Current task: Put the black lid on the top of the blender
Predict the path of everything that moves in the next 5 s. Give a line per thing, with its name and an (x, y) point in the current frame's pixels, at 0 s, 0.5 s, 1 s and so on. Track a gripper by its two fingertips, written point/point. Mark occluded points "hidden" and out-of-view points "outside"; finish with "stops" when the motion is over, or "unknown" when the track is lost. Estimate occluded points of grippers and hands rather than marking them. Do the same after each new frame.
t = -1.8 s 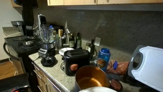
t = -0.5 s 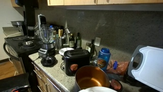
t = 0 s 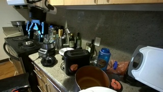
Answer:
gripper: (40, 42)/(31, 39) (45, 48)/(32, 45) (49, 51)/(37, 50) (51, 53)/(40, 54) (51, 54)/(41, 55) (49, 57)/(39, 58) (49, 60)/(39, 60) (50, 59)/(40, 60) (51, 58)/(42, 60) (51, 60)/(42, 61) (49, 61)/(45, 62)

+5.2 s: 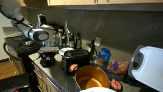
black blender lid: (47, 62) (49, 58) (49, 48) (49, 38) (49, 27) (48, 25) (47, 22) (46, 21) (45, 20) (46, 21) (47, 22)
gripper: (50, 61)/(46, 62) (51, 57)/(47, 58) (53, 46)/(48, 46) (53, 34)/(48, 34) (53, 26)/(48, 26) (50, 21)/(46, 21) (50, 18)/(45, 18) (49, 18)/(45, 18) (48, 17)/(44, 17) (47, 16)/(43, 16) (50, 20)/(46, 20)

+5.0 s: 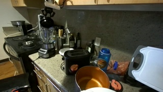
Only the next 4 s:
black blender lid: (47, 22) (48, 25) (49, 27) (47, 28) (46, 28) stops
gripper: (50, 20)/(46, 20) (49, 22)/(46, 21) (52, 27)/(49, 26) (51, 28)/(48, 27) (51, 28)/(45, 27) (53, 29)/(45, 27) (56, 30)/(47, 29) (57, 34)/(48, 32) (58, 39)/(48, 36)

